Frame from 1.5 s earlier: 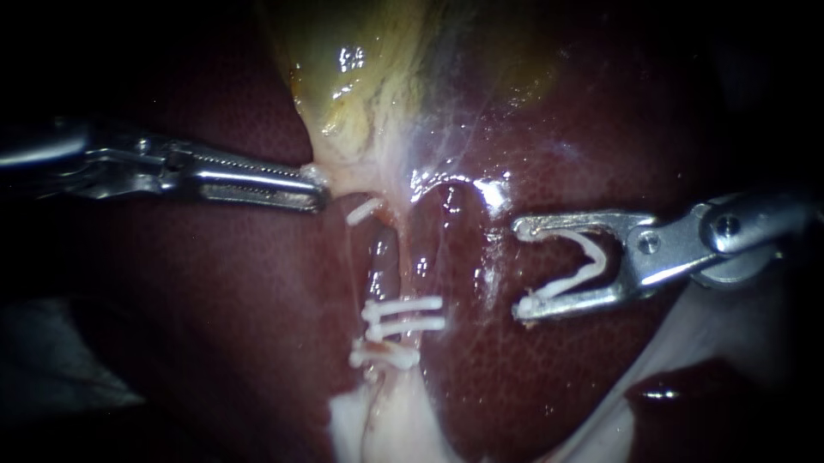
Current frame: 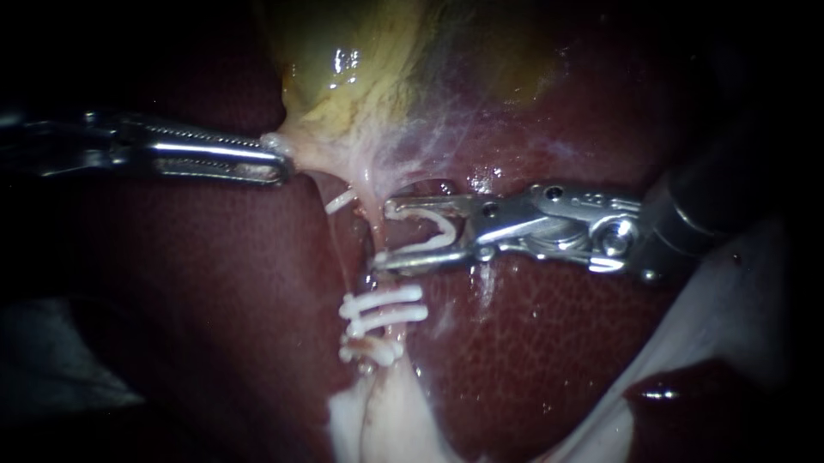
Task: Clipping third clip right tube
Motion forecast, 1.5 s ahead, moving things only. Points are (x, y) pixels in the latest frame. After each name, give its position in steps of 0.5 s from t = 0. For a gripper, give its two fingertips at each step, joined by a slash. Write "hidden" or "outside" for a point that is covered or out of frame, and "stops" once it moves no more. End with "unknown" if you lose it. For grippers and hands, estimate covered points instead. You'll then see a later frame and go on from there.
white surgical clip: (421, 234) (385, 248) (380, 250) (377, 240)
right gripper: (388, 207)/(376, 262) (342, 226)/(341, 279) (330, 238)/(330, 274) (326, 239)/(327, 257)

